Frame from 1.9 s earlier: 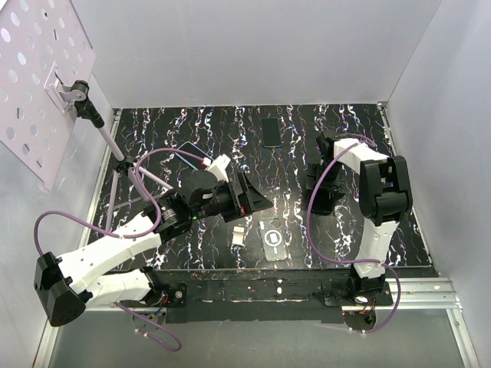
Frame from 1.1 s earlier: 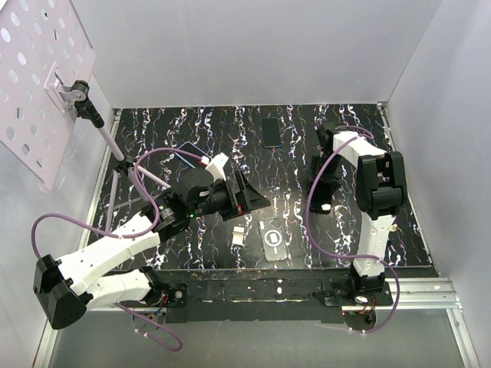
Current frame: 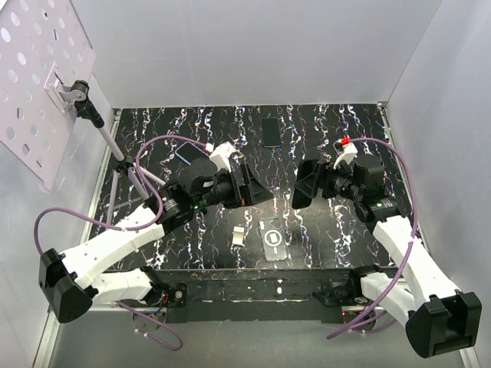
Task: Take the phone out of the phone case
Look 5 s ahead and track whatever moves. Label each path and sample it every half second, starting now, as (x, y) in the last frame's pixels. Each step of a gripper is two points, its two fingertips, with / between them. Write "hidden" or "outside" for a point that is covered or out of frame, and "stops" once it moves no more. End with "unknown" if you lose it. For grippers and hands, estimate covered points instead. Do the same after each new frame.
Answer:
black smartphone: (305, 184) (285, 201) (274, 205) (254, 198) (253, 190) (258, 201) (258, 204) (257, 204) (254, 198) (249, 182) (251, 157)
black phone case: (305, 184) (285, 201) (274, 205) (254, 198) (253, 190) (258, 201) (258, 204) (257, 204) (254, 198) (249, 182) (251, 157)
robot's left gripper: (252, 198)/(272, 194) (263, 190)/(283, 189) (274, 190)/(277, 189) (254, 183)/(256, 183) (255, 175)/(257, 175) (263, 184)/(264, 184) (264, 186)/(264, 187) (264, 187)/(264, 187) (262, 187)/(261, 187) (262, 166)/(261, 166) (269, 146)/(268, 145)
robot's right gripper: (297, 183)/(310, 181) (277, 200)/(289, 197) (264, 205)/(278, 200) (267, 212)/(282, 206) (273, 231)/(280, 224) (271, 234)/(271, 230) (271, 236)/(269, 232) (268, 236)/(267, 234) (264, 235)/(264, 235) (254, 213)/(254, 213) (259, 185)/(259, 185)

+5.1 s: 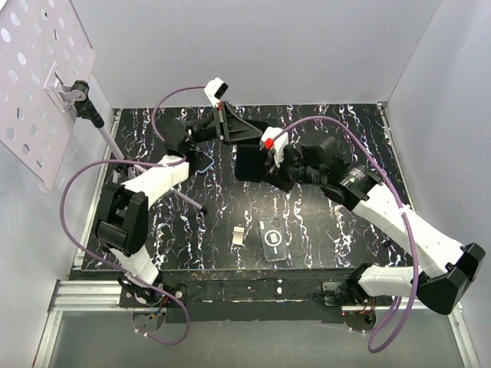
black smartphone: (252, 151) (245, 150) (242, 150) (242, 149) (242, 151) (243, 151) (244, 150) (249, 151) (259, 151) (270, 149) (271, 152)
black phone case: (252, 151) (245, 150) (242, 150) (242, 149) (242, 151) (243, 151) (244, 150) (249, 151) (259, 151) (270, 149) (271, 152)
robot's left gripper: (265, 136)/(264, 135) (245, 129)/(245, 127) (241, 132)/(241, 130) (242, 131)/(242, 129) (243, 132)/(243, 130) (244, 132)/(244, 130) (246, 130)/(245, 129) (261, 135)/(261, 132) (255, 163)/(260, 164) (261, 171)/(263, 172) (260, 176)/(261, 177)
robot's right gripper: (262, 175)/(263, 174) (272, 178)/(282, 176) (260, 168)/(263, 170) (259, 166)/(262, 168) (259, 167)/(263, 169) (259, 164)/(262, 166) (254, 165)/(257, 167) (251, 172)/(251, 172) (268, 166)/(268, 166) (270, 169)/(270, 169) (271, 175)/(271, 175)

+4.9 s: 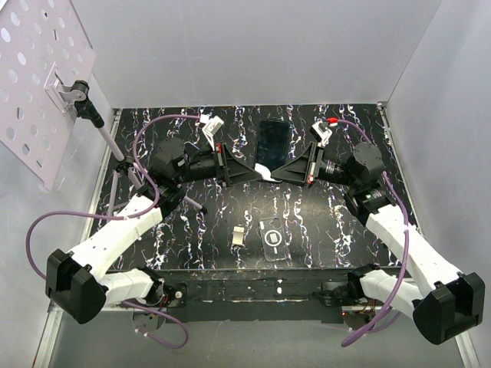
black smartphone: (272, 150) (270, 156) (272, 153) (269, 157) (269, 156) (267, 155) (282, 152) (303, 160) (313, 166) (315, 146) (314, 130)
black phone case: (272, 150) (270, 156) (272, 154) (268, 158) (268, 157) (266, 157) (253, 161) (289, 209) (305, 230) (306, 234) (306, 235)
robot's left gripper: (261, 175)/(261, 175) (258, 180)/(259, 183) (255, 177)/(256, 181) (254, 172)/(258, 186) (255, 172)/(258, 182) (258, 164)/(262, 169) (246, 160)/(248, 159) (286, 213)/(288, 212) (303, 235)/(304, 234) (293, 238)/(314, 225) (251, 199)/(276, 198)
robot's right gripper: (271, 173)/(271, 173) (271, 179)/(271, 179) (274, 174)/(274, 174) (271, 177)/(271, 177) (270, 177)/(270, 177) (270, 173)/(270, 173) (275, 179)/(275, 179) (299, 183)/(299, 183) (309, 190)/(309, 190) (308, 166)/(308, 166) (312, 138)/(312, 138)

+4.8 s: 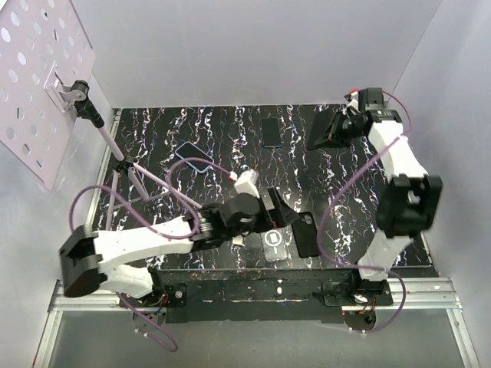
black smartphone: (320, 130) (303, 128) (294, 134) (288, 137) stops
phone with light blue case: (194, 157) (194, 157) (194, 157) (194, 157) (194, 157) (194, 157) (194, 157) (197, 160) (222, 163) (250, 168) (255, 184)
robot's left gripper: (273, 219)/(297, 213) (226, 187)/(252, 188) (227, 188)/(251, 182) (213, 164)/(236, 152) (184, 172)/(203, 159) (187, 173)/(204, 157) (187, 169)/(203, 153) (191, 167)/(200, 157) (222, 172)/(239, 167) (242, 169)/(259, 175) (249, 179)/(260, 196)
robot's right gripper: (316, 144)/(316, 144) (302, 138)/(302, 138) (287, 143)/(294, 147) (299, 139)/(315, 147) (298, 145)/(315, 149) (304, 159)/(322, 161) (303, 161)/(321, 164) (304, 165)/(322, 168) (306, 182)/(324, 185) (299, 180)/(315, 185) (289, 174)/(298, 179)

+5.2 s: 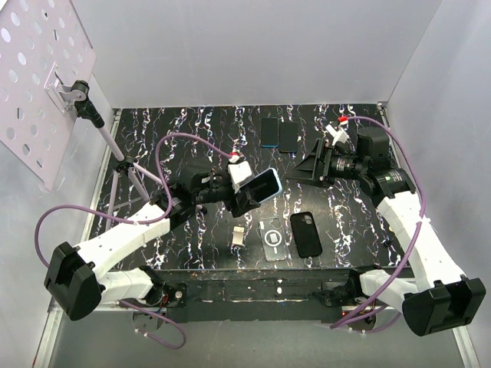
phone with light blue case: (257, 189) (259, 192) (256, 193) (274, 173) (276, 162) (276, 164) (266, 166) (265, 181) (260, 185) (251, 185) (251, 173)
robot's left gripper: (252, 183)/(260, 204) (259, 183)/(263, 205) (251, 179)/(260, 206) (235, 169)/(256, 165) (260, 171)/(269, 164) (272, 163)/(273, 162) (263, 165)/(263, 165) (262, 178)/(262, 178) (260, 181)/(260, 181) (252, 180)/(251, 180) (254, 169)/(253, 169)
robot's right gripper: (286, 174)/(295, 179) (274, 184)/(283, 186) (270, 192)/(270, 192) (288, 178)/(288, 178) (291, 168)/(291, 168) (289, 174)/(289, 174) (281, 200)/(288, 199) (278, 212)/(279, 210) (270, 216)/(270, 216) (257, 224)/(257, 223) (249, 211)/(249, 210)

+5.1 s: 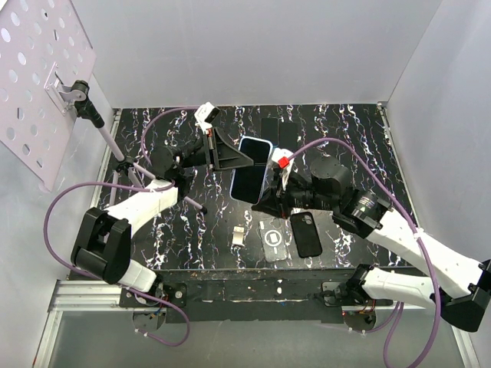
phone with light blue case: (251, 170) (254, 153) (255, 158) (254, 157) (255, 155) (255, 151) (259, 143) stops
robot's left gripper: (256, 163)/(255, 163) (255, 145)/(254, 144) (254, 149)/(254, 148) (254, 148)/(254, 147) (254, 147)/(254, 146) (260, 161)/(263, 156) (250, 171)/(254, 173) (252, 170)/(258, 173) (253, 176)/(258, 184) (253, 173)/(257, 177) (254, 170)/(258, 172)
robot's right gripper: (252, 202)/(253, 201) (267, 183)/(274, 179) (281, 184)/(284, 184) (270, 181)/(273, 182) (265, 176)/(268, 178) (263, 169)/(263, 169) (268, 162)/(268, 162) stops

